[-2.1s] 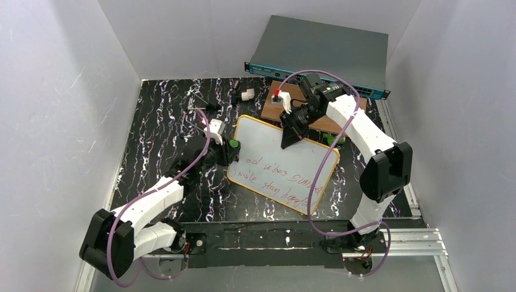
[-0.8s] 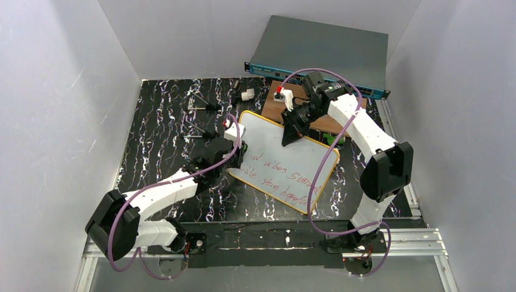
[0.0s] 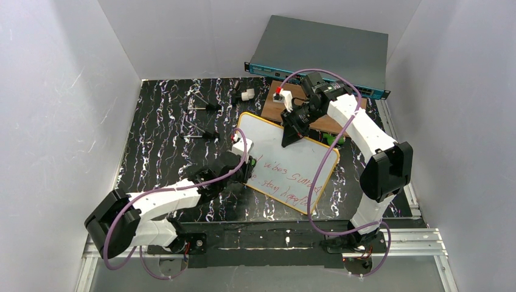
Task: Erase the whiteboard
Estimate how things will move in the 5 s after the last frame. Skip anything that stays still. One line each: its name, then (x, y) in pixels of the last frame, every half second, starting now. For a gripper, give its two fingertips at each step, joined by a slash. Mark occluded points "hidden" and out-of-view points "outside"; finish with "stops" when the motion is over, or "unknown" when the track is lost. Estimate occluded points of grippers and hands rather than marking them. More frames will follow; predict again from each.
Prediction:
green eraser: (250, 167) (251, 167) (256, 155) (258, 158) (257, 168) (258, 165) (261, 151) (259, 155) (241, 157) (246, 162) (257, 170)
robot's left gripper: (251, 165)/(253, 167) (251, 164)/(254, 165) (257, 146)/(260, 148) (259, 155)/(262, 157) (258, 169)/(260, 171) (254, 171)/(257, 173) (256, 159)/(259, 161) (262, 142)/(265, 144) (251, 159)/(254, 161) (235, 156)/(238, 157) (251, 162)/(254, 164)

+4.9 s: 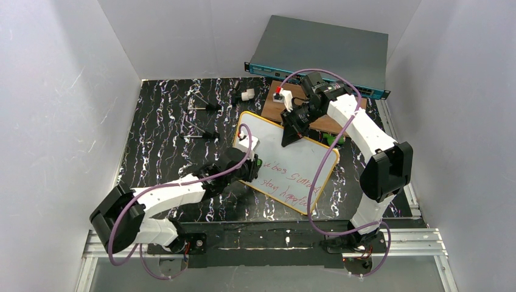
green eraser: (256, 167) (261, 175) (264, 174) (266, 167) (264, 176) (268, 174) (272, 171) (273, 165) (271, 169) (272, 179) (272, 174)
robot's left gripper: (257, 166)/(259, 167) (262, 169)/(265, 171) (267, 162)/(270, 164) (270, 155)/(273, 157) (265, 173)/(268, 175) (266, 172)/(269, 174) (272, 158)/(274, 160) (274, 152)/(277, 154) (272, 169)/(274, 171) (271, 181)/(273, 183) (269, 170)/(272, 172)

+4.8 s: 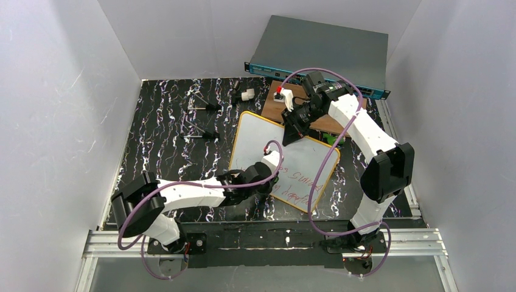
green eraser: (272, 181) (273, 167) (270, 169) (270, 172) (274, 176) (277, 171) (277, 165) (275, 170) (275, 178) (279, 176) (281, 168)
robot's left gripper: (270, 180)/(273, 182) (269, 164)/(272, 166) (272, 150)/(275, 152) (270, 168)/(273, 170) (274, 178)/(276, 180) (274, 170)/(277, 172) (276, 159)/(279, 161) (273, 171)/(276, 173) (274, 182)/(277, 184) (275, 178)/(278, 180) (282, 163)/(284, 165)

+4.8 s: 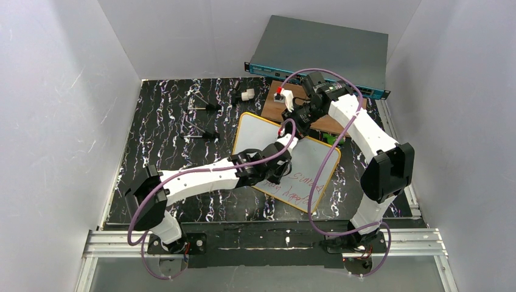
green eraser: (282, 169) (280, 168) (279, 169) (280, 178) (283, 176) (284, 168) (280, 164) (282, 177) (285, 189) (286, 176) (287, 169)
robot's left gripper: (279, 170)/(282, 172) (280, 160)/(283, 162) (277, 170)/(280, 172) (278, 184)/(281, 186) (279, 180)/(282, 182) (283, 162)/(286, 164) (281, 164)/(283, 166) (283, 185)/(286, 187) (282, 191)/(284, 193) (286, 172)/(289, 175) (285, 169)/(288, 171)

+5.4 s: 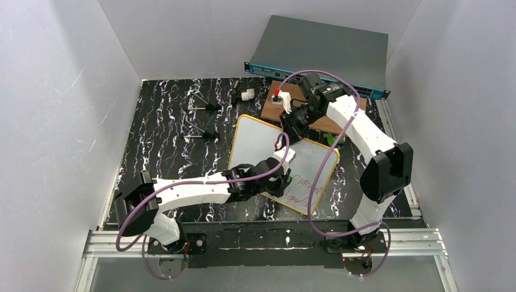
green eraser: (285, 181) (283, 189) (290, 183) (281, 178) (278, 183) (285, 185) (288, 183) (285, 182) (284, 181) (286, 177) (285, 170)
robot's left gripper: (284, 183)/(287, 185) (282, 191)/(284, 193) (289, 180)/(291, 182) (284, 169)/(287, 171) (273, 188)/(275, 190) (286, 186)/(288, 188) (294, 173)/(297, 175) (280, 180)/(282, 182) (282, 184)/(284, 186) (285, 179)/(288, 181) (290, 167)/(293, 169)

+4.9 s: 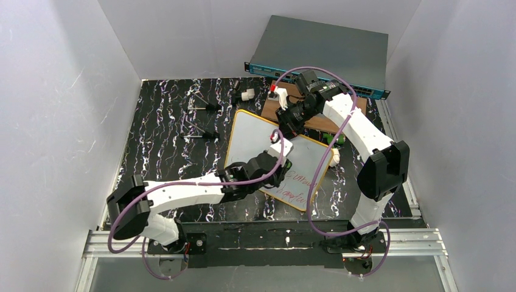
green eraser: (285, 169) (285, 174) (286, 179) (287, 178) (286, 180) (286, 185) (290, 179) (283, 166) (285, 180) (289, 186) (292, 186)
robot's left gripper: (285, 167)/(287, 170) (281, 183)/(284, 185) (282, 186)/(284, 189) (288, 171)/(290, 174) (283, 180)/(285, 182) (281, 187)/(283, 189) (286, 176)/(288, 178) (283, 157)/(286, 159) (284, 185)/(287, 187) (287, 190)/(290, 192) (292, 175)/(295, 177)

